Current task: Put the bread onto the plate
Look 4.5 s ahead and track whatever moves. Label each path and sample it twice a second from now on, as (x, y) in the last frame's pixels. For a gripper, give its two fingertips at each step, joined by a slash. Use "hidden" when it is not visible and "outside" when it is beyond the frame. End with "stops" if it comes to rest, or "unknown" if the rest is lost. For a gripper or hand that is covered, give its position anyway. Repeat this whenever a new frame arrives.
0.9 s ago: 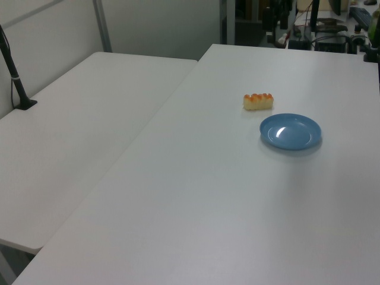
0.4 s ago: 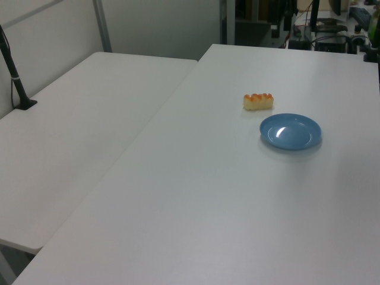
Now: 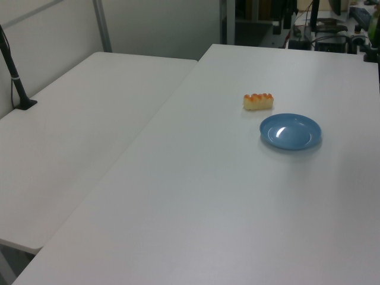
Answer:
golden bread: (258, 102) (258, 102) (258, 102) (258, 102) (258, 101) (260, 102) (271, 113) (281, 125) (284, 132) (284, 132)
gripper: (287, 30)/(277, 35) (286, 29)/(281, 36) (280, 55)/(279, 66) (266, 81)/(266, 94) (262, 95)/(262, 104) (260, 89)/(260, 92) (273, 96)/(273, 100) (283, 120)/(284, 127) (280, 93)/(276, 107) unknown

